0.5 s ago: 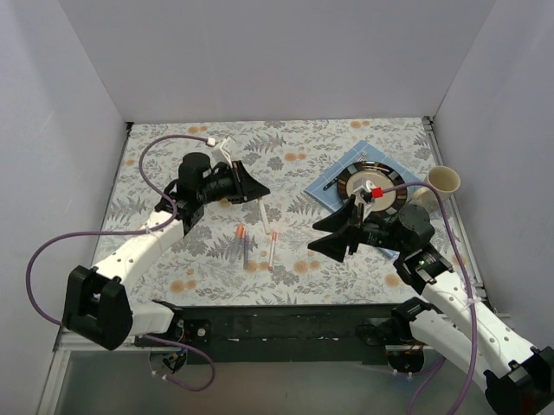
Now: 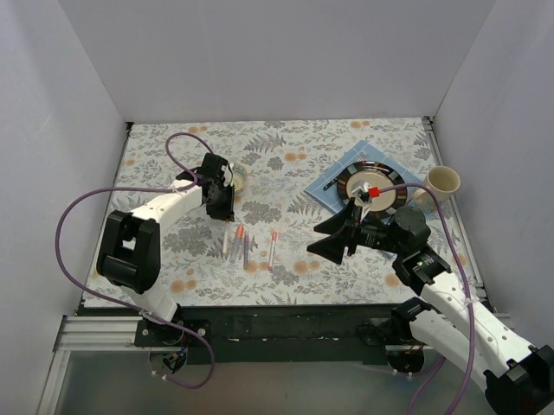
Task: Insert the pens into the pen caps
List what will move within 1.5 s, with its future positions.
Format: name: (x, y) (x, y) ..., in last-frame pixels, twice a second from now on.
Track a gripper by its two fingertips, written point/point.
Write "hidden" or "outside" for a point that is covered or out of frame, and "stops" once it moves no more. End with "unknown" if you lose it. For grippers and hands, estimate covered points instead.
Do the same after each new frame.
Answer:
robot's left gripper: (229, 220)/(233, 220) (222, 230)/(233, 230) (234, 205)/(252, 205) (240, 205)/(255, 222)
robot's right gripper: (307, 246)/(313, 228) (308, 246)/(315, 229) (308, 244)/(319, 229) (317, 218)/(339, 211)

